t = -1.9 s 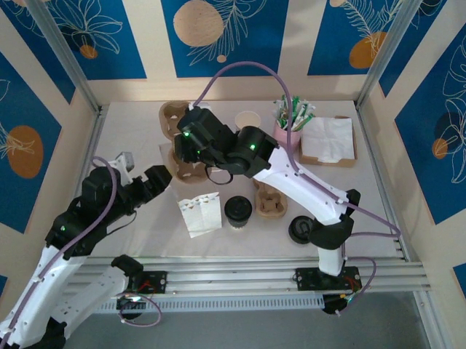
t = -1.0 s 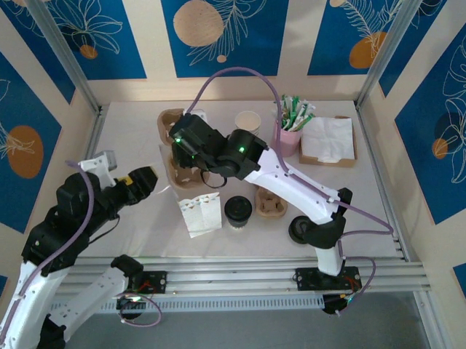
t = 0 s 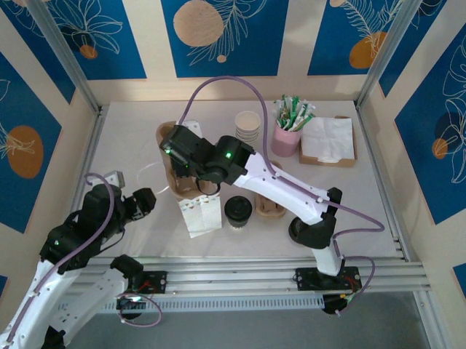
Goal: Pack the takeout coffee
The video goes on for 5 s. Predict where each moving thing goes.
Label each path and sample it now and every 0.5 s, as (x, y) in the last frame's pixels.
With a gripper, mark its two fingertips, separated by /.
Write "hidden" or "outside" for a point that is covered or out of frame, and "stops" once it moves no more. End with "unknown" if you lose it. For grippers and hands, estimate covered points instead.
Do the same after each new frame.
brown pulp cup carrier: (183, 160) (185, 161) (185, 161) (185, 160) (186, 161) (188, 164) (190, 167) (192, 170) (193, 171) stops
robot's right gripper: (178, 160)/(189, 158) (180, 163)/(190, 161) (182, 160)/(192, 158) (181, 158)/(191, 156) (185, 161)/(195, 158) (183, 165)/(193, 162) (184, 167)/(193, 164) (186, 171)/(195, 167) (188, 172)/(197, 168) (191, 173)/(200, 170) (194, 174)/(203, 171)

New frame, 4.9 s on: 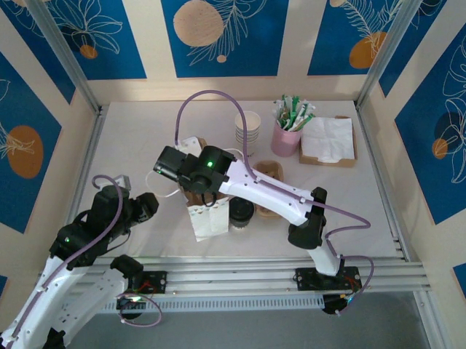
brown pulp cup carrier: (196, 172) (196, 174) (197, 175) (199, 177) (199, 181) (199, 183) (198, 183) (198, 184) (198, 187) stops
robot's left gripper: (141, 204)/(154, 198) (141, 206)/(154, 200) (141, 207)/(154, 201) (139, 210)/(153, 204) (139, 211)/(152, 205) (131, 187)/(150, 181) (119, 186)/(140, 180) (108, 198)/(134, 190) (107, 203)/(132, 193) (109, 207)/(133, 197) (113, 209)/(135, 199)
robot's right gripper: (194, 174)/(203, 170) (192, 179)/(200, 175) (194, 181)/(202, 178) (194, 181)/(202, 178) (198, 186)/(206, 182) (200, 186)/(208, 183) (196, 185)/(205, 181) (193, 180)/(202, 176) (191, 169)/(199, 166) (186, 156)/(194, 154) (178, 139)/(189, 137)

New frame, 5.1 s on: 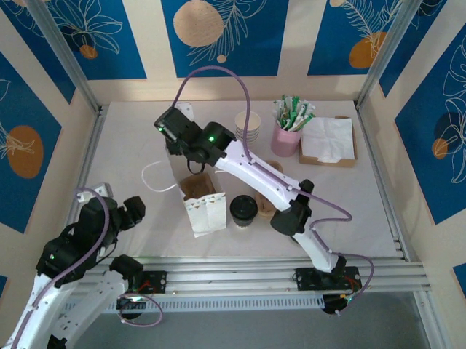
robot's left gripper: (115, 210)/(137, 200) (123, 212)/(144, 202) (128, 213)/(148, 203) (130, 214)/(149, 204) stops
robot's right gripper: (173, 139)/(186, 136) (180, 147)/(198, 139) (256, 189)/(275, 186) (249, 211)/(272, 214) (242, 206)/(265, 212) (233, 203)/(256, 208) (234, 204)/(258, 209) stops

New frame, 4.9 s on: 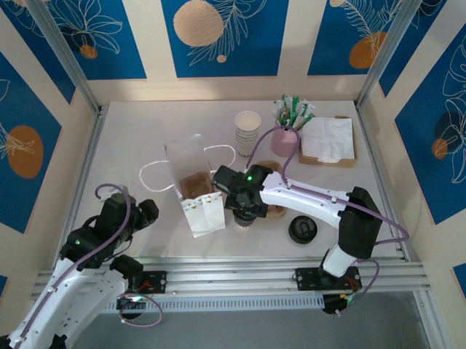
brown pulp cup carrier: (198, 192) (199, 192) (199, 192) (202, 191) (208, 193) (210, 193) (210, 193) (210, 193) (210, 194) (212, 195) (217, 198)
patterned paper bag with handles: (194, 186) (195, 186) (196, 186) (200, 186) (207, 187) (209, 188) (209, 188) (209, 188) (209, 188) (212, 190) (216, 193)
coffee cup with black lid: (244, 212) (245, 211) (250, 204) (260, 178) (263, 155) (249, 145) (216, 150) (207, 161) (207, 169) (210, 174) (213, 180)
robot's left gripper: (132, 216)/(152, 206) (133, 215)/(152, 205) (142, 218)/(160, 208) (171, 228)/(184, 218) (199, 226)/(212, 220) (167, 216)/(179, 213) (139, 215)/(153, 210) (141, 206)/(152, 197) (163, 186)/(172, 178) (174, 180)/(183, 173) (189, 184)/(198, 179)
robot's right gripper: (236, 204)/(258, 208) (238, 203)/(257, 207) (247, 197)/(266, 201) (263, 179)/(283, 182) (263, 154)/(284, 156) (252, 148)/(273, 148) (212, 155)/(233, 149) (203, 167)/(221, 155) (203, 178)/(216, 162) (209, 180)/(220, 164) (210, 186)/(220, 170)

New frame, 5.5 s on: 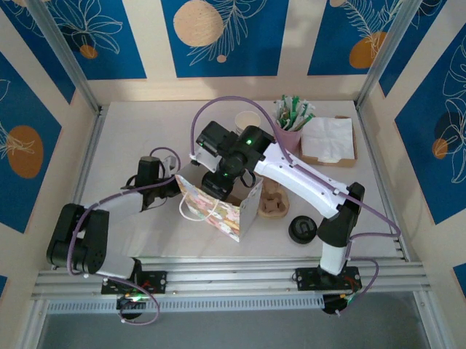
coffee cup with black lid: (216, 187) (216, 191) (214, 193) (211, 195) (211, 196) (211, 196) (211, 196) (213, 198) stops
robot's left gripper: (187, 185)/(197, 180) (183, 189)/(193, 184) (183, 192)/(193, 186) (183, 195)/(193, 188) (183, 196)/(193, 190) (182, 197)/(193, 191) (182, 197)/(192, 191) (182, 197)/(192, 191) (180, 198)/(190, 192) (172, 199)/(183, 194) (170, 213)/(180, 208)
robot's right gripper: (213, 190)/(223, 175) (213, 195)/(223, 180) (211, 198)/(220, 183) (207, 199)/(216, 184) (205, 198)/(214, 184) (205, 198)/(215, 183) (202, 197)/(212, 182) (206, 202)/(216, 188) stops

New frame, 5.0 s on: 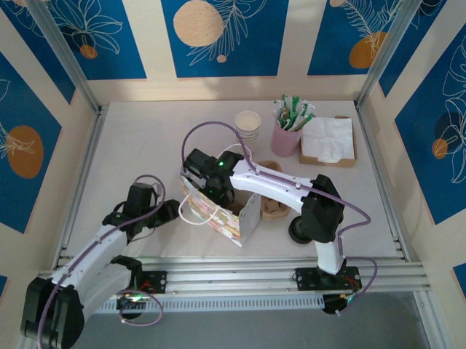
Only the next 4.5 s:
robot's left gripper: (170, 214)/(180, 209) (182, 223)/(192, 220) (187, 225)/(197, 221) (187, 225)/(198, 221) (187, 224)/(199, 220) (187, 224)/(198, 220) (187, 224)/(198, 220) (187, 224)/(198, 220) (186, 223)/(197, 219) (183, 219)/(196, 215)
robot's right gripper: (206, 202)/(217, 189) (208, 201)/(219, 188) (209, 201)/(220, 188) (209, 200)/(220, 188) (211, 201)/(222, 188) (212, 200)/(223, 187) (211, 199)/(225, 184) (211, 194)/(227, 178) (210, 182)/(226, 168) (215, 181)/(227, 170)

